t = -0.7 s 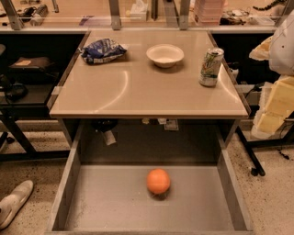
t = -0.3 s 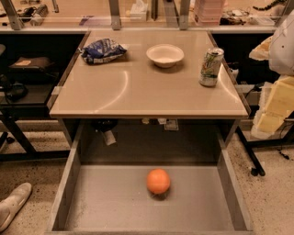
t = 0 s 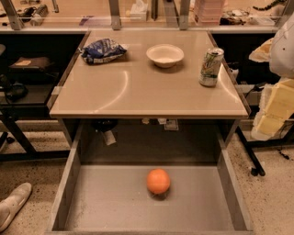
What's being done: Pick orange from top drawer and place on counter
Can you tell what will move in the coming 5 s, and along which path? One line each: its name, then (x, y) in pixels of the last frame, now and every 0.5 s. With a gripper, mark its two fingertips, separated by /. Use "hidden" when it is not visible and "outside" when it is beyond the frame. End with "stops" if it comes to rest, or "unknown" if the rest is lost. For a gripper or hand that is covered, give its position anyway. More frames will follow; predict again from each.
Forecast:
robot gripper: (249, 58)/(255, 136) (239, 91)/(244, 170) (229, 115)/(235, 193) (218, 132)/(224, 206) (201, 140)/(204, 207) (183, 146)/(184, 209) (169, 155)/(169, 217) (164, 155)/(162, 214) (159, 161)/(156, 204) (156, 167)/(153, 196) (157, 168)/(153, 197)

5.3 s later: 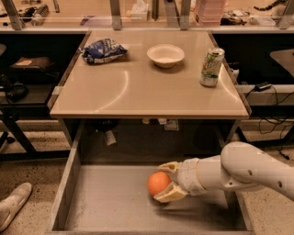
orange: (160, 184) (166, 171) (172, 150) (171, 134) (170, 118) (168, 101) (162, 80) (157, 68) (152, 71) (155, 75) (156, 75)
robot gripper: (158, 168)/(154, 198) (163, 154)/(160, 187) (168, 131)/(167, 168) (167, 114)/(166, 152) (166, 98)/(165, 137) (163, 81)/(163, 119) (155, 64)/(157, 96) (149, 54)/(152, 82) (149, 56)/(147, 83) (154, 61)/(150, 86) (156, 62)/(151, 87)

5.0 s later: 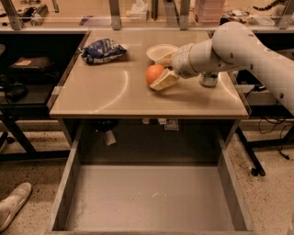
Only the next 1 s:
robot gripper: (156, 62)/(151, 87) (157, 61)/(151, 86) (161, 58)/(152, 83)

